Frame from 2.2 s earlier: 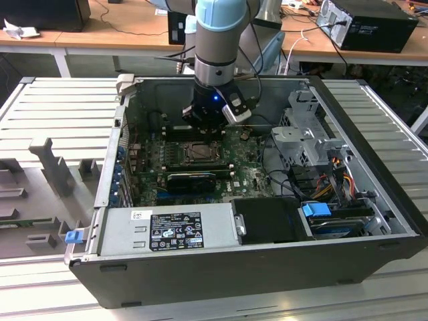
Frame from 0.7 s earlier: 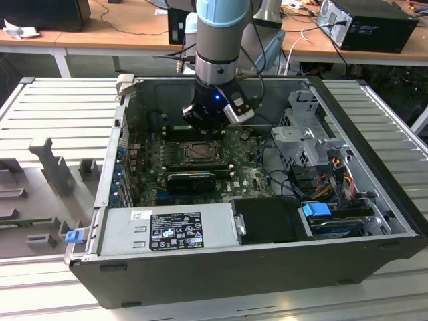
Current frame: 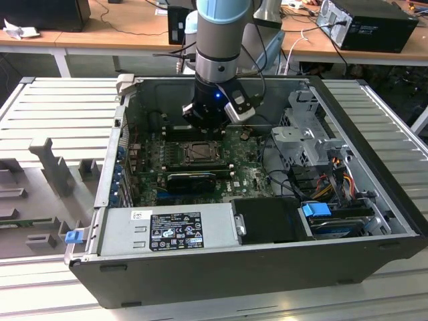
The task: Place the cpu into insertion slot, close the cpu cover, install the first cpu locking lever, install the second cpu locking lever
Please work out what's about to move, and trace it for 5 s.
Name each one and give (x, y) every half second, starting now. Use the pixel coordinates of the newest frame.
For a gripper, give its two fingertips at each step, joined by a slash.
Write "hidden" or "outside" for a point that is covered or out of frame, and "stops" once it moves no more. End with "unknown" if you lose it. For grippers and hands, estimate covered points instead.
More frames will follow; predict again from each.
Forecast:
gripper: (209, 141)/(209, 141) (209, 137)/(209, 137) (209, 138)/(209, 138) (210, 140)/(209, 140) (210, 140)/(210, 140) (210, 138)/(210, 138) (211, 142)/(211, 142) (211, 143)/(211, 143) (212, 148)/(212, 148) (212, 150)/(212, 150) (212, 153)/(212, 153)

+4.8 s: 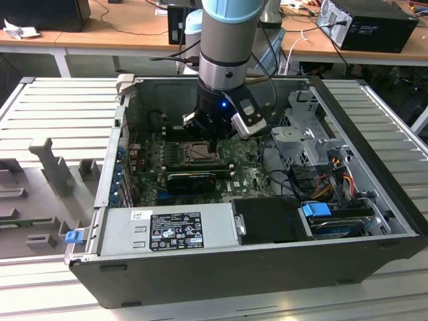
metal cpu locking lever: (200, 154) (200, 154) (200, 155) (200, 156) (200, 157) (200, 159) (199, 160) stops
gripper: (212, 151)/(212, 151) (212, 152)/(212, 152) (211, 153)/(210, 153) (204, 154)/(203, 154) (196, 157)/(196, 157) (193, 162)/(193, 162) (192, 164)/(191, 164) (186, 165)/(186, 165) stops

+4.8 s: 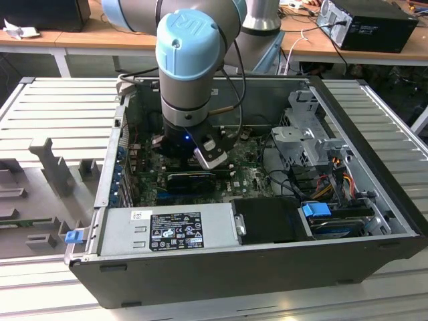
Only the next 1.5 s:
gripper: (184, 165)/(184, 165) (183, 163)/(183, 163) (182, 159)/(181, 159) (181, 151)/(181, 151)

